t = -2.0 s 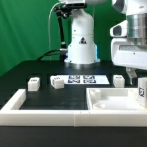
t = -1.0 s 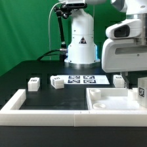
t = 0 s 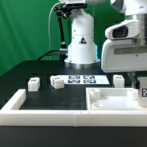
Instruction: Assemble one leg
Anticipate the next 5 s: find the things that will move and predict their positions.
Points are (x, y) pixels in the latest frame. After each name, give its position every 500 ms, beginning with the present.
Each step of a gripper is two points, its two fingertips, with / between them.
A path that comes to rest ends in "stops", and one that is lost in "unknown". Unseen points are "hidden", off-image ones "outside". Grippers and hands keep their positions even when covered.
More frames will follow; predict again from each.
gripper: (140, 89)/outside (141, 88)/outside (143, 87)/outside (141, 87)/outside (136, 87)/outside (135, 89)/outside (135, 89)/outside (141, 90)/outside (143, 90)/outside (143, 89)/outside (146, 88)/outside

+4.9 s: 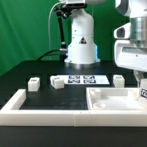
gripper: (145, 89)/outside (146, 88)/outside (142, 87)/outside (137, 89)/outside (135, 90)/outside (137, 91)/outside (141, 91)/outside (144, 91)/outside (142, 90)/outside (143, 90)/outside (145, 90)/outside

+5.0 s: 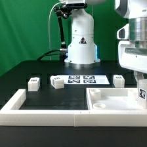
white table leg with tags: (145, 94) (146, 94) (146, 94) (146, 94) (145, 94) (145, 94) (145, 94) (146, 93) (141, 93) (137, 93) (136, 93)
white square tabletop: (119, 101) (119, 101) (119, 101) (119, 101) (119, 101) (118, 100) (119, 101) (118, 100) (116, 99) (114, 99) (113, 99)
gripper: (145, 90)/outside (138, 89)/outside (136, 90)/outside (136, 91)/outside (134, 92)/outside (141, 92)/outside (141, 92)/outside (141, 91)/outside (132, 90)/(144, 92) (125, 89)/outside (124, 89)/outside

